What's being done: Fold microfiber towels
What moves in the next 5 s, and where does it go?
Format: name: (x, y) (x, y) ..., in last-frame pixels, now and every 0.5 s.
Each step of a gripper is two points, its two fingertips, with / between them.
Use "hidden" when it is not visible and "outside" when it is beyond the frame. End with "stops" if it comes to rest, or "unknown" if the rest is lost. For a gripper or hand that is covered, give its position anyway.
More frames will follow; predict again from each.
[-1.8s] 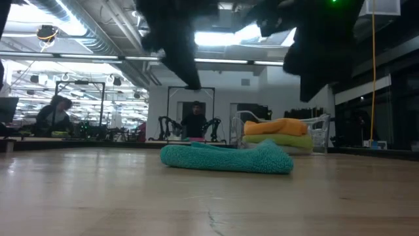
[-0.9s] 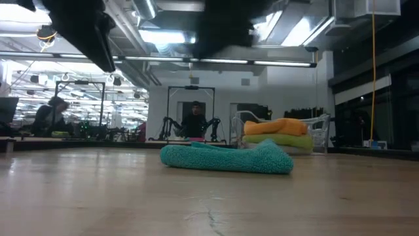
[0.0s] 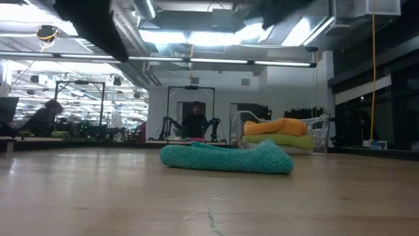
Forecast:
teal microfiber towel: (227, 158) (227, 158) (227, 158) (227, 158) (227, 158) (227, 158) (227, 158) (227, 158) (228, 158) (233, 155) (250, 157)
robot's left gripper: (124, 62)/(124, 60) (131, 52)/(130, 49) (149, 34)/(149, 31) (163, 38)/(165, 36) (180, 74)/(183, 74) (195, 104)/(199, 105) (195, 112)/(199, 113) stops
robot's right gripper: (272, 11)/(261, 19) (305, 46)/(297, 55) (296, 8)/(289, 19) (292, 5)/(286, 17) (281, 11)/(277, 23) (268, 64)/(268, 75) (266, 126)/(275, 137) (258, 138)/(269, 149) (263, 141)/(269, 147) (262, 126)/(262, 126) (299, 137)/(299, 137)

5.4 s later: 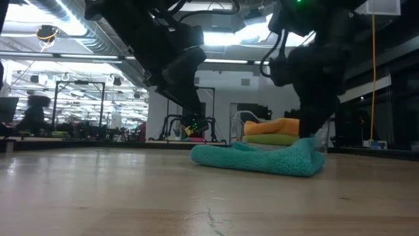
robot's left gripper: (196, 112)/(200, 112) (196, 111)/(200, 112) (180, 100)/(183, 102) (174, 117)/(173, 117) (197, 94)/(191, 95) (201, 96)/(190, 94) (208, 92)/(195, 91) (205, 92)/(193, 88) (205, 92)/(193, 89) (205, 92)/(193, 89) (206, 96)/(194, 94)
robot's right gripper: (304, 141)/(306, 143) (317, 117)/(318, 120) (313, 91)/(296, 95) (334, 134)/(313, 135) (321, 135)/(299, 136) (318, 131)/(286, 133) (314, 133)/(281, 132) (311, 132)/(279, 131) (311, 133)/(279, 131) (314, 134)/(281, 132) (315, 135)/(282, 132)

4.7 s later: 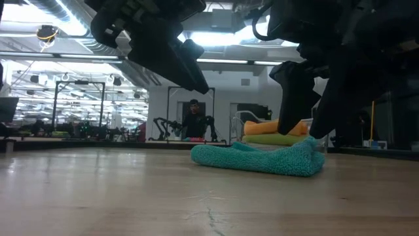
teal microfiber towel: (259, 159) (259, 159) (259, 159) (259, 159) (259, 160) (257, 159) (246, 154) (242, 132) (249, 130) (251, 132) (253, 133)
robot's left gripper: (205, 92)/(193, 89) (201, 119)/(187, 119) (208, 126)/(193, 131) (215, 157)/(201, 167) (211, 172)/(199, 181) (208, 175)/(202, 179) (200, 163)/(200, 163) (188, 121)/(188, 121) (194, 105)/(194, 105) (206, 110)/(206, 110) (216, 110)/(216, 110)
robot's right gripper: (315, 135)/(282, 132) (324, 147)/(290, 142) (325, 157)/(287, 148) (320, 182)/(288, 168) (312, 198)/(290, 183) (298, 189)/(294, 186) (292, 174)/(292, 174) (292, 114)/(291, 115) (296, 103)/(295, 103) (300, 111)/(300, 111) (289, 112)/(290, 113)

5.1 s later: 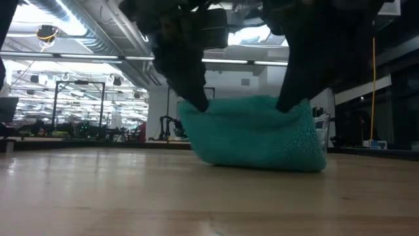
teal microfiber towel: (253, 134) (252, 127) (249, 129) (249, 133) (253, 140) (254, 148) (253, 152) (252, 154) (251, 157) (264, 156) (268, 155)
robot's left gripper: (209, 111)/(209, 111) (189, 95)/(189, 95) (206, 102)/(206, 100) (216, 107)/(216, 104) (226, 123)/(226, 120) (226, 139)/(226, 137) (228, 156)/(229, 155) (229, 152)/(230, 152) (223, 145)/(224, 144) (203, 106)/(204, 105) (182, 75)/(183, 74)
robot's right gripper: (290, 112)/(291, 113) (278, 86)/(278, 88) (289, 104)/(292, 109) (305, 100)/(308, 103) (312, 104)/(314, 106) (303, 101)/(304, 103) (264, 102)/(266, 102) (271, 161)/(273, 159) (277, 179)/(278, 176) (279, 178)/(280, 175) (281, 128)/(282, 127)

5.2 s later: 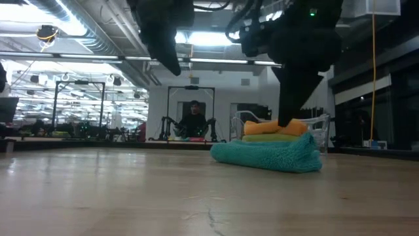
teal microfiber towel: (268, 155) (268, 155) (271, 154) (282, 154) (295, 153) (295, 152) (305, 146) (317, 138) (293, 109) (279, 80) (282, 94)
robot's left gripper: (179, 74)/(179, 73) (169, 79)/(169, 78) (166, 81)/(166, 80) (165, 81)/(165, 81) (166, 81)/(165, 81) (155, 93)/(155, 93) (150, 102)/(149, 102) (151, 102)/(151, 102) (152, 102)/(152, 102) (152, 101)/(152, 102) (159, 99)/(159, 99)
robot's right gripper: (284, 127)/(284, 126) (257, 120)/(258, 120) (233, 134)/(243, 138) (263, 161)/(275, 157) (279, 185)/(290, 176) (287, 177)/(287, 177) (301, 144)/(302, 143) (309, 136)/(309, 135) (292, 105)/(293, 104) (275, 69)/(275, 68) (278, 81)/(278, 81)

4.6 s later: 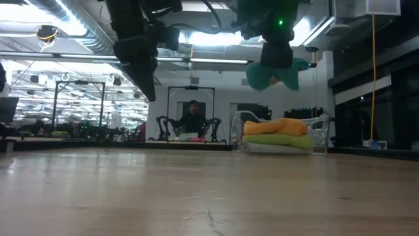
teal microfiber towel: (277, 74) (280, 98) (271, 115) stops
robot's left gripper: (153, 101)/(152, 101) (160, 99)/(160, 99) (162, 98)/(162, 98) (163, 99)/(163, 99) (163, 99)/(163, 99) (160, 100)/(161, 100) (176, 41)/(175, 39) (143, 51)/(142, 50) (136, 68)/(136, 67) stops
robot's right gripper: (274, 64)/(274, 64) (278, 91)/(278, 90) (268, 114)/(268, 113) (268, 124)/(266, 120) (270, 97)/(268, 92) (293, 82)/(292, 77) (295, 52)/(298, 57) (307, 50)/(306, 54) (308, 60)/(307, 63) stops

